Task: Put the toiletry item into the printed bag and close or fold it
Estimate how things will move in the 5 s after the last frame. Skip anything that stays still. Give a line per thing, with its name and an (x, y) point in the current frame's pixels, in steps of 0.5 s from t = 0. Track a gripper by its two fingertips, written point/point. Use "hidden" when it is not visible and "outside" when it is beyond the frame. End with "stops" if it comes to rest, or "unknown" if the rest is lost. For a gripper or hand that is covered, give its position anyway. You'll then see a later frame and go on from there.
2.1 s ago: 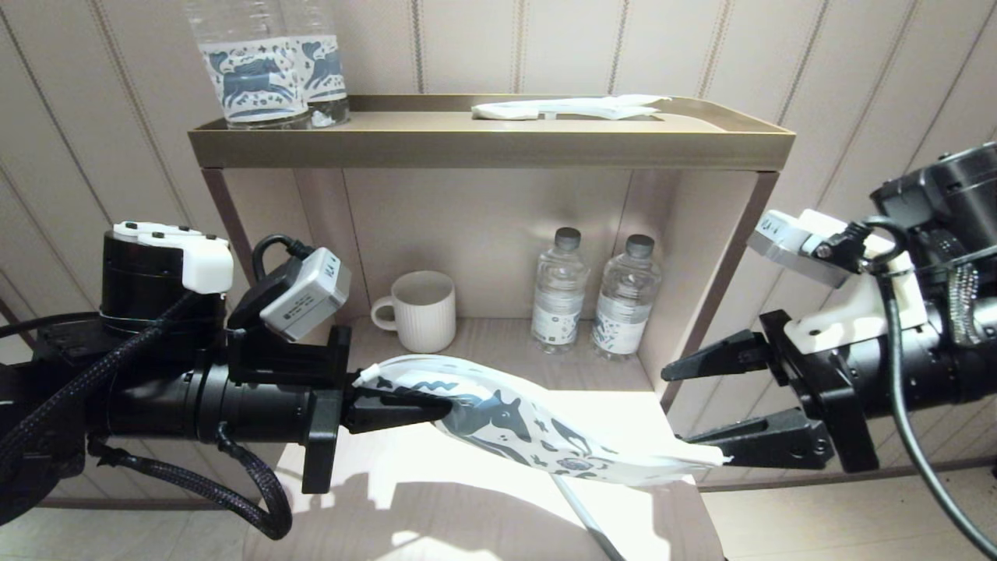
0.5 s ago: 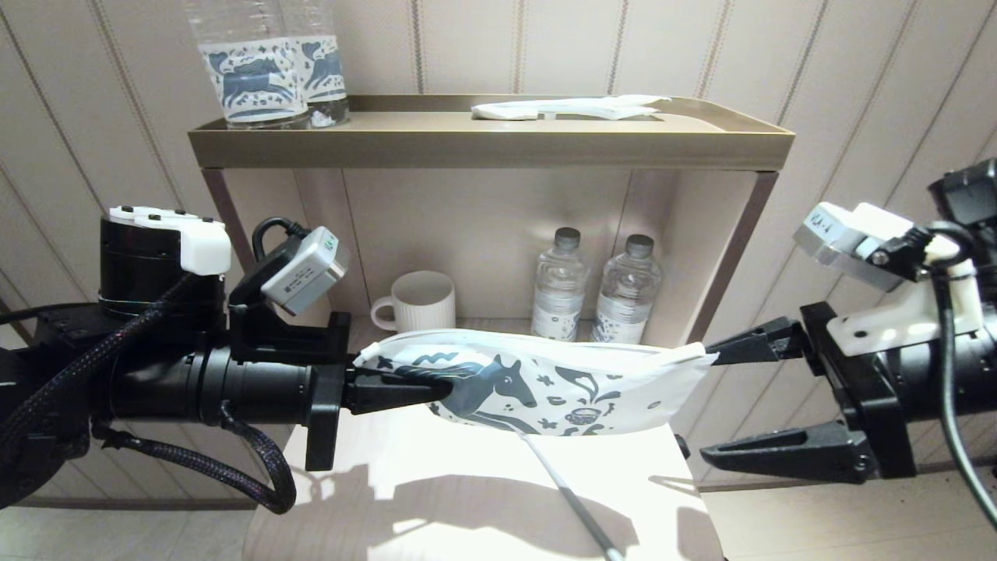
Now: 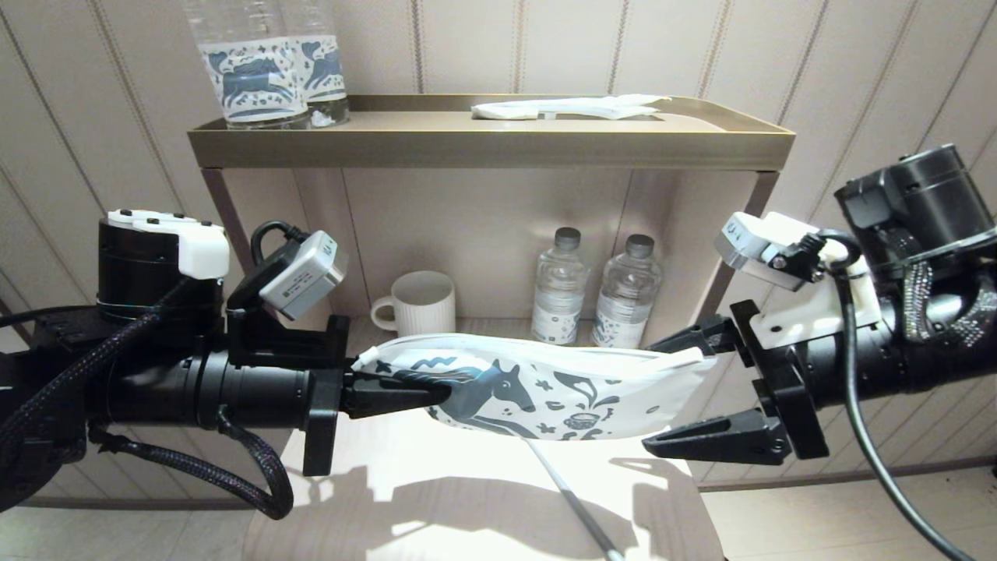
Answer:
white pouch with blue horse print: (534, 386) (534, 386) (532, 384) (530, 382) (528, 388) (532, 382) (542, 384) (578, 381) (614, 379) (590, 414) (590, 402)
robot's left gripper: (452, 386)/(452, 388) (452, 386)/(452, 388) (452, 386)/(452, 388) (452, 387)/(453, 388) (453, 387)/(453, 389) (449, 374)/(451, 380) (432, 343)/(448, 394) (408, 311)/(431, 374) (406, 312)/(431, 383) (408, 314)/(434, 388) (411, 315)/(437, 391)
robot's right gripper: (645, 445)/(641, 355) (628, 456)/(621, 358) (630, 461)/(623, 361) (624, 414)/(621, 373) (623, 402)/(622, 399) (631, 392)/(630, 388) (638, 393)/(638, 390) (677, 377)/(677, 375) (666, 406)/(667, 404) (646, 442)/(646, 440) (647, 424)/(648, 422)

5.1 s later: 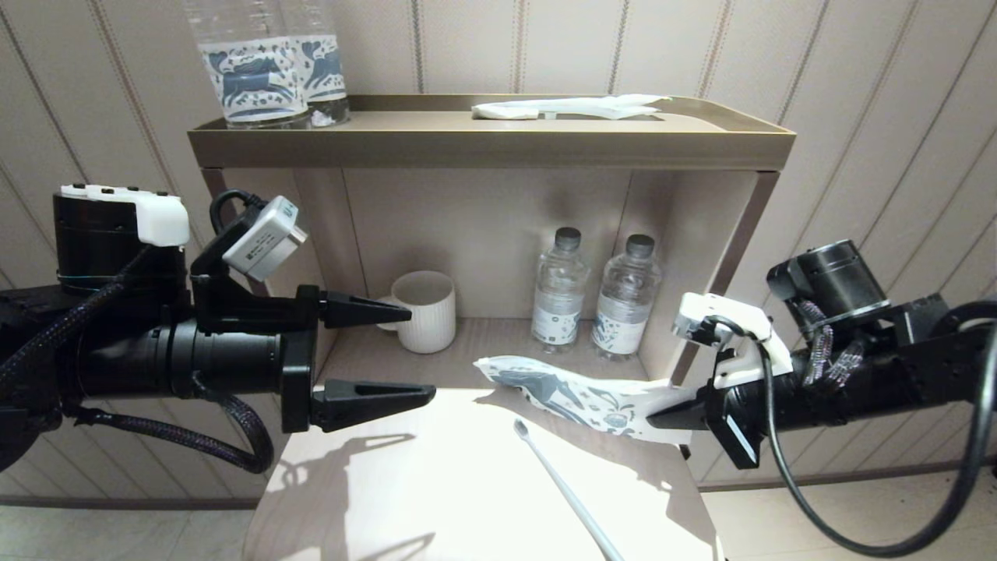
white pouch with blue horse print: (590, 400) (603, 372) (609, 362) (614, 355) (618, 342) (619, 337) stops
robot's left gripper: (412, 313)/(438, 388) (422, 272)/(472, 307) (452, 282)/(479, 299) (468, 294)/(470, 295) (470, 368)/(472, 368) (508, 470)/(571, 476) (531, 527)/(629, 546) (547, 528)/(649, 543) (536, 507)/(633, 515) (504, 470)/(589, 469) (474, 469)/(556, 474)
robot's right gripper: (650, 419)/(650, 416) (656, 391)/(656, 388) (656, 390)/(657, 388) (662, 385)/(663, 383) (668, 376)/(669, 374) (670, 368)/(670, 366) stops

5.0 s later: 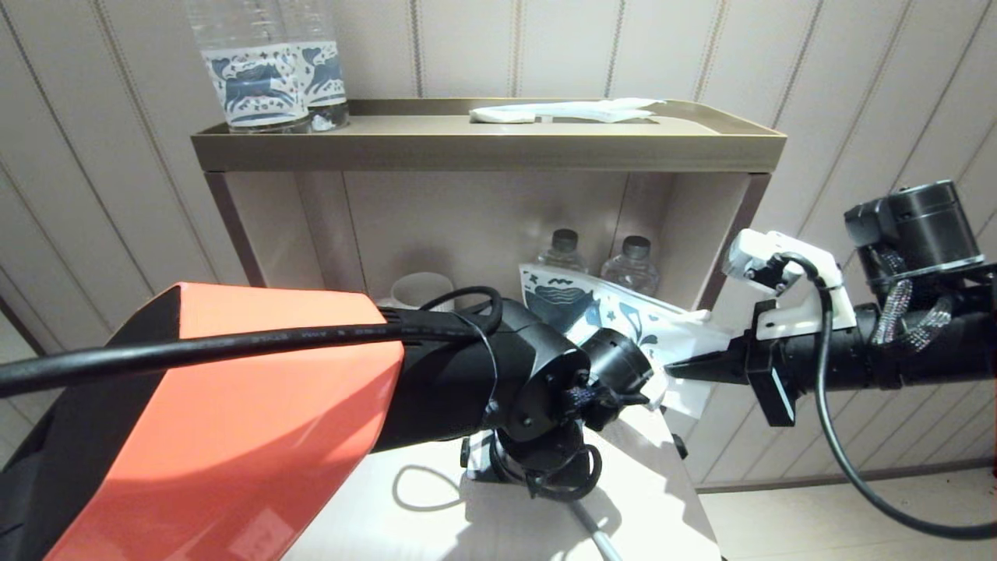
white and grey toothbrush: (578, 505) (576, 509) (578, 510) (575, 505) (578, 505) (575, 506) (576, 507) (578, 510) (555, 508) (529, 504) (529, 500)
robot's left gripper: (474, 469)/(556, 474) (453, 470)/(536, 477) (473, 459)/(553, 464) (507, 439)/(587, 440) (532, 419)/(612, 419) (517, 442)/(606, 443) (512, 482)/(606, 489) (509, 485)/(601, 493) (482, 477)/(570, 488) (502, 478)/(551, 484) (523, 476)/(527, 477)

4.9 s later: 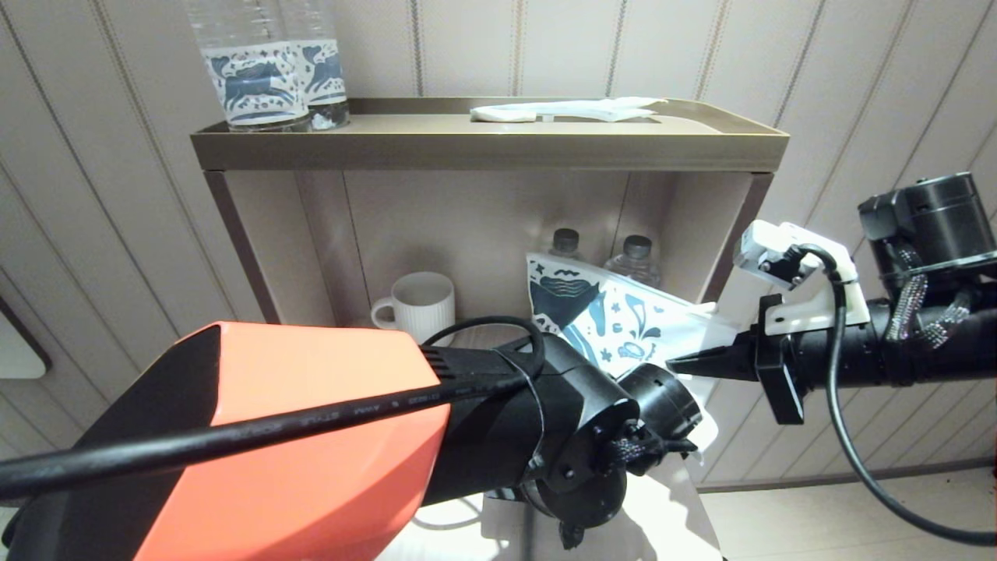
white pouch with blue horse print: (625, 326) (625, 326) (622, 335) (604, 376) (587, 417) (572, 452) (568, 462) (563, 488) (559, 515) (558, 499) (558, 466)
white and grey toothbrush: (528, 502) (527, 490) (492, 433) (502, 372) (512, 311) (524, 265) (541, 285) (541, 333) (541, 380) (569, 379) (608, 361)
robot's left gripper: (521, 477)/(529, 478) (518, 466)/(522, 466) (488, 411)/(492, 411) (474, 331)/(478, 330) (493, 249)/(497, 248) (541, 256)/(545, 255) (547, 324)/(550, 324) (547, 385)/(551, 388) (547, 379)/(550, 382) (588, 321)/(592, 324) (631, 336)/(635, 339)
robot's right gripper: (669, 362)/(670, 360) (669, 361)/(670, 359) (667, 368)/(668, 366) (648, 409)/(648, 407) (638, 479)/(638, 475) (637, 491)/(637, 487) (632, 502)/(632, 498) (629, 512)/(629, 507) (628, 511)/(627, 507) (626, 457)/(627, 454) (630, 437)/(630, 434)

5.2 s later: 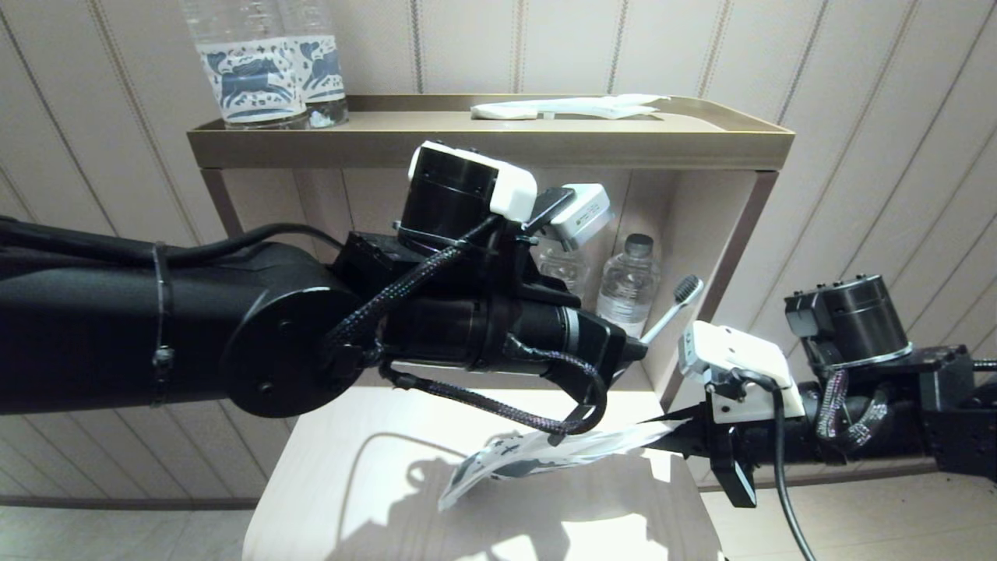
white and grey toothbrush: (623, 354) (634, 351) (644, 348) (654, 350) (659, 360) (629, 379) (562, 405) (494, 432) (487, 481) (493, 508) (474, 484)
robot's left gripper: (643, 337)/(647, 339) (654, 330)/(658, 331) (648, 316)/(653, 317) (682, 326)/(687, 327) (689, 341)/(694, 342) (656, 336)/(660, 337) (615, 303)/(620, 303) (517, 365)/(521, 367) (520, 478)/(523, 483) (534, 502)/(537, 508) (503, 457)/(505, 461)

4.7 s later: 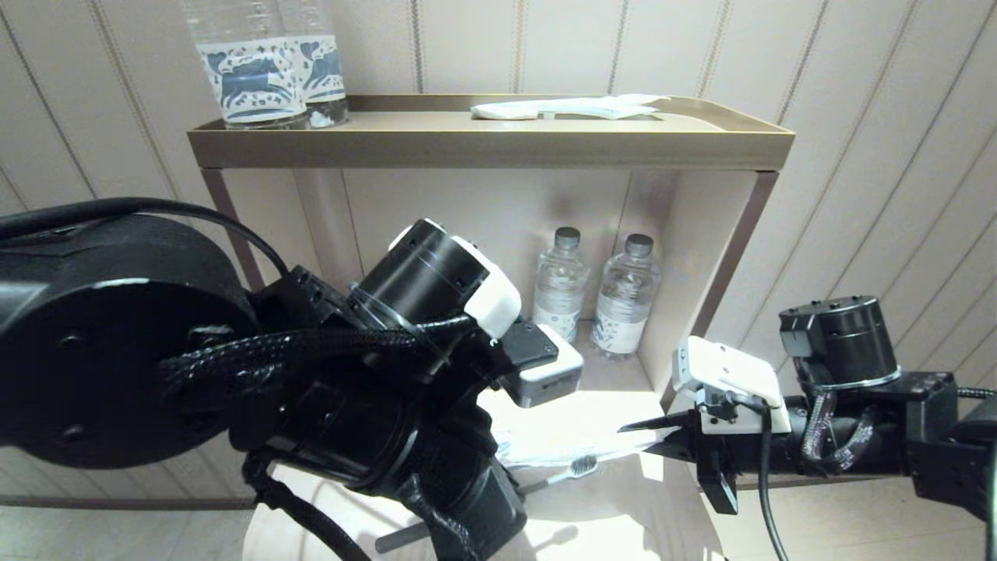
white pouch with blue horse print: (544, 450) (545, 450) (557, 461) (563, 468) (564, 471) (563, 459) (560, 464) (557, 479) (559, 492) (567, 452) (567, 425)
white and grey toothbrush: (488, 503) (463, 467) (484, 463) (510, 468) (520, 473) (514, 458) (517, 465) (526, 486) (538, 521) (541, 491) (539, 461)
robot's left gripper: (521, 484)/(524, 489) (494, 445)/(497, 449) (513, 446)/(515, 450) (539, 452)/(541, 456) (551, 458)/(554, 462) (549, 448)/(561, 470) (541, 413)/(584, 480) (545, 385)/(602, 469) (513, 333)/(584, 422) (444, 391)/(475, 433) (430, 414)/(432, 416)
robot's right gripper: (619, 438)/(619, 435) (619, 442)/(619, 438) (617, 458)/(617, 455) (619, 459)/(619, 456) (619, 460)/(619, 457) (619, 459)/(619, 456) (620, 454)/(620, 450) (624, 448)/(624, 445) (625, 441)/(625, 438) (628, 422)/(628, 419) (622, 377)/(622, 376)

